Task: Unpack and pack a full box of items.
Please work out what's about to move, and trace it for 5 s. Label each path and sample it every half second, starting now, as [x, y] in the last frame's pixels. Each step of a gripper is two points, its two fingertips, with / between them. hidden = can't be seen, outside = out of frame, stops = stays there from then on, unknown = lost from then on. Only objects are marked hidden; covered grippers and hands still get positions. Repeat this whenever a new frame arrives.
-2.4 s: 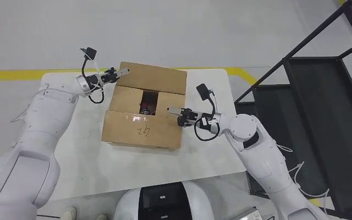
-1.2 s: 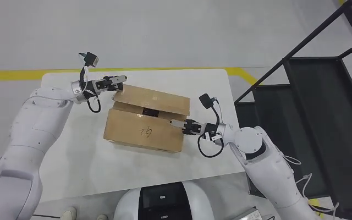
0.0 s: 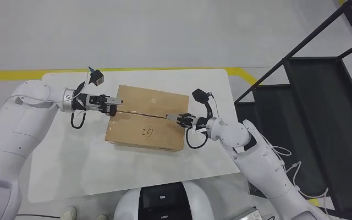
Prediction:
robot's right gripper: [166, 116]/[185, 120] [176, 110]/[190, 120] [187, 119]/[191, 138] [188, 108]/[183, 130] [195, 106]/[185, 124] [202, 103]/[188, 120] [203, 102]/[187, 116] [193, 99]/[183, 114] [178, 101]/[177, 114] [168, 103]/[172, 115] [157, 104]/[165, 114]

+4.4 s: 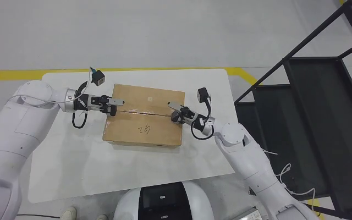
robot's left gripper: [119, 110]/[123, 102] [119, 110]/[123, 102] [119, 110]/[123, 102] [119, 110]/[123, 102] [119, 110]/[123, 102] [119, 110]/[123, 102] [119, 110]/[123, 102] [119, 110]/[123, 102] [119, 110]/[123, 102] [119, 110]/[123, 102] [110, 95]/[107, 84]
robot's right gripper: [169, 103]/[173, 115] [159, 103]/[166, 114] [150, 104]/[161, 113] [136, 107]/[151, 114] [140, 103]/[156, 111] [144, 101]/[153, 106] [144, 102]/[145, 102] [140, 111]/[140, 111] [140, 114]/[140, 114] [137, 118]/[137, 118] [131, 108]/[132, 108]

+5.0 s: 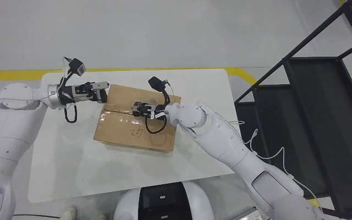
robot's left gripper: [110, 95]/[107, 84] [102, 101]/[104, 88] [107, 106]/[105, 89] [102, 108]/[97, 84] [109, 115]/[109, 91] [110, 114]/[110, 91] [110, 114]/[110, 90] [111, 115]/[110, 91] [97, 104]/[90, 81] [84, 98]/[70, 76] [80, 98]/[64, 77]
robot's right gripper: [131, 108]/[132, 108] [132, 111]/[132, 111] [130, 114]/[131, 114] [131, 116]/[131, 116] [132, 115]/[132, 115] [132, 116]/[132, 116] [123, 116]/[136, 116] [109, 116]/[133, 115] [106, 112]/[129, 113] [121, 107]/[143, 111] [107, 111]/[131, 114]

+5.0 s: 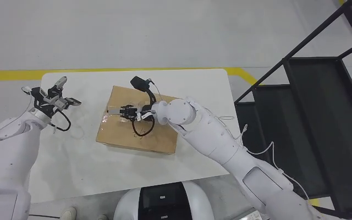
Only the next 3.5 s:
robot's left gripper: [80, 98]/[64, 77] [72, 102]/[54, 82] [75, 102]/[57, 83] [82, 95]/[64, 77] [98, 96]/[84, 83] [115, 105]/[109, 92] [115, 105]/[116, 92] [89, 80]/[59, 67]
robot's right gripper: [107, 111]/[131, 114] [90, 111]/[117, 111] [83, 121]/[110, 116] [105, 140]/[128, 126] [159, 110]/[164, 110] [216, 95]/[209, 105] [222, 95]/[215, 105] [237, 84]/[226, 93]

